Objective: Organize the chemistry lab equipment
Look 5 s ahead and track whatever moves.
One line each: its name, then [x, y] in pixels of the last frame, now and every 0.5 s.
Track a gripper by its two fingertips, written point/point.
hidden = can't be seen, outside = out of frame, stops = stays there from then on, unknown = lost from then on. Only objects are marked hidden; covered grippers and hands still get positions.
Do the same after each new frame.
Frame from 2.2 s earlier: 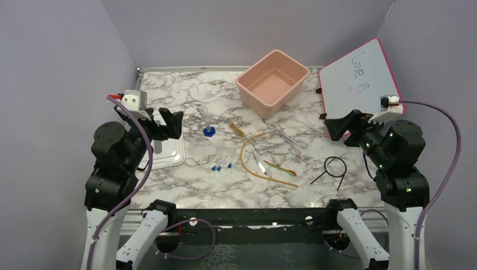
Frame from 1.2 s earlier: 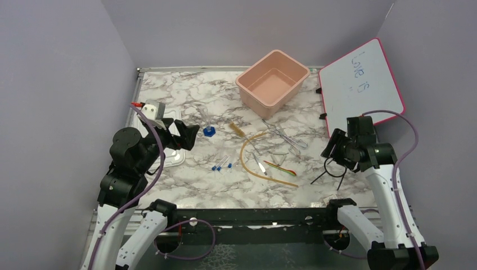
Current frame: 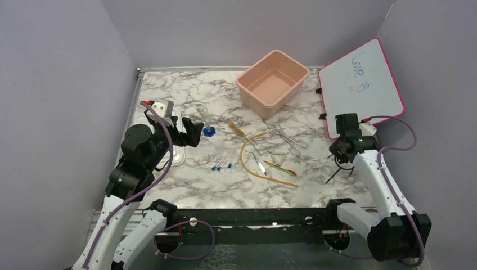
black wire tripod stand: [341, 164] [341, 163] [349, 152] [352, 136] [325, 89] [295, 75] [274, 75] stops
robot's left gripper: [179, 116]/[203, 122] [178, 117]/[202, 122] [177, 117]/[201, 122] [177, 116]/[201, 119] [177, 102]/[201, 100] [176, 93]/[200, 89] [176, 96]/[200, 93] [177, 98]/[201, 95] [178, 99]/[202, 96] [182, 98]/[205, 97] [184, 106]/[207, 104]
robot's right gripper: [336, 153]/[337, 154] [335, 150]/[341, 156] [340, 150]/[340, 150] [352, 124]/[352, 124] [323, 80]/[323, 80] [277, 57]/[277, 57] [268, 74]/[268, 74] [263, 80]/[263, 80] [262, 78]/[269, 73] [270, 63]/[281, 60] [272, 99]/[283, 98]

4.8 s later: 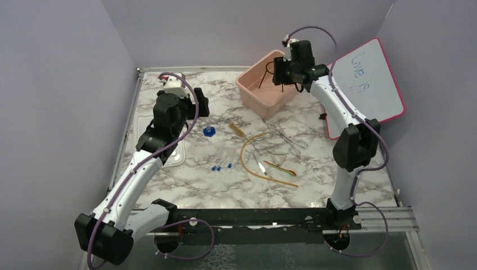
graduated cylinder with blue base: [208, 125] [208, 125] [210, 125] [210, 123] [211, 122] [216, 118] [235, 126] [243, 132] [246, 114] [261, 85] [269, 93]
robot's left gripper: [183, 100]/[207, 98] [192, 113]/[211, 112] [206, 116]/[211, 116] [204, 114]/[210, 114] [206, 110]/[210, 110] [211, 99]/[215, 99] [233, 109]/[236, 110] [236, 114]/[238, 116] [215, 93]/[233, 97] [191, 108]/[212, 109] [194, 114]/[214, 114]
robot's right gripper: [273, 81]/[284, 79] [270, 115]/[280, 113] [270, 122]/[279, 119] [271, 123]/[280, 120] [272, 124]/[280, 121] [266, 124]/[275, 120] [240, 119]/[247, 108] [236, 127]/[237, 123] [240, 115]/[242, 114] [265, 69]/[268, 70] [275, 83]/[278, 85]

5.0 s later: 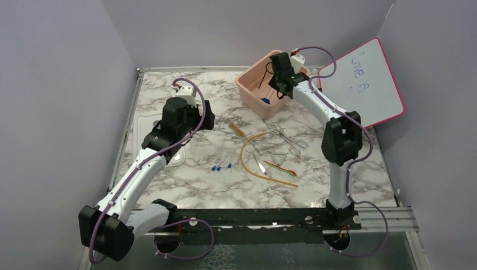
small clear glass beaker: [301, 119] [301, 119] [301, 119] [301, 119] [301, 119] [301, 119] [301, 119] [301, 119] [300, 120] [303, 112] [305, 102]
robot's left gripper: [193, 114]/[214, 115] [193, 115]/[213, 117] [194, 116]/[214, 118] [194, 116]/[214, 118] [196, 117]/[215, 118] [204, 117]/[221, 120] [208, 119]/[224, 122] stops
robot's right gripper: [274, 83]/[277, 85] [273, 86]/[276, 88] [275, 85]/[280, 89] [275, 84]/[281, 90] [282, 83]/[292, 87] [290, 134]/[300, 135] [298, 124]/[307, 124] [297, 121]/[305, 119] [300, 123]/[301, 122] [309, 120]/[309, 120] [308, 91]/[308, 91]

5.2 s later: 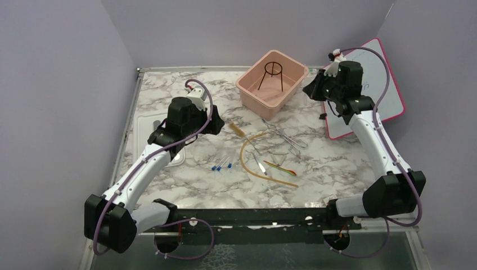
small clear glass beaker: [306, 98] [284, 92] hidden hidden hidden hidden hidden hidden hidden hidden hidden
robot's right gripper: [304, 89]/[304, 89] [284, 87]/[284, 87] [279, 90]/[279, 90] [277, 89]/[281, 93] [278, 88]/[287, 92] [285, 130]/[294, 130] [282, 137]/[288, 136] [282, 138]/[285, 137] [282, 144]/[285, 143] [282, 146]/[285, 145] [279, 148]/[285, 146]

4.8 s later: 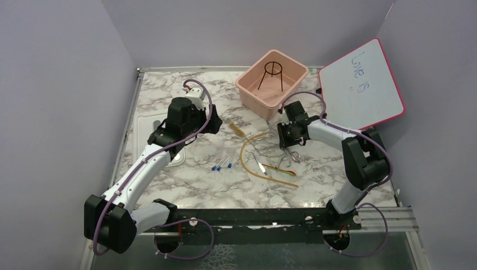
metal crucible tongs: [282, 145] [283, 146] [282, 145] [278, 141] [273, 148] [267, 142] [265, 140] [265, 114] [273, 70] [274, 81] [272, 89]
robot's left gripper: [206, 118]/[222, 121] [207, 119]/[223, 122] [217, 121]/[232, 122] [247, 128]/[259, 125] [263, 128]/[268, 127] [268, 125]/[268, 125] [268, 123]/[269, 123] [236, 97]/[254, 97] [198, 104]/[220, 105] [199, 112]/[220, 115] [201, 111]/[223, 114]
robot's right gripper: [281, 147]/[285, 146] [282, 147]/[285, 146] [284, 145]/[286, 144] [276, 146]/[278, 145] [268, 147]/[270, 146] [263, 145]/[268, 143] [260, 138]/[260, 138] [262, 108]/[263, 108] [275, 63]/[276, 64] [278, 71]/[280, 72] [275, 84]/[276, 85]

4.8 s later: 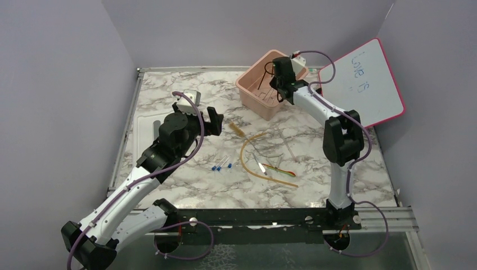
metal crucible tongs: [272, 88] [271, 90] [270, 93] [268, 97] stops
test tube brush with tan bristles: [243, 136] [243, 136] [243, 136] [243, 136] [243, 136] [243, 136] [243, 137] [243, 127] [244, 114] [265, 92] [273, 88]
robot's left gripper: [201, 111]/[222, 114] [201, 111]/[222, 114] [199, 110]/[221, 113] [198, 110]/[220, 113] [198, 110]/[219, 112] [193, 110]/[215, 111] [191, 110]/[213, 110] stops
robot's right gripper: [275, 81]/[277, 82] [275, 83]/[276, 84] [274, 86]/[276, 87] [275, 85]/[280, 89] [275, 74]/[283, 78] [252, 128]/[260, 125] [245, 140]/[250, 137] [244, 137]/[245, 136] [243, 123]/[243, 123] [265, 76]/[265, 76] [277, 84]/[277, 84]

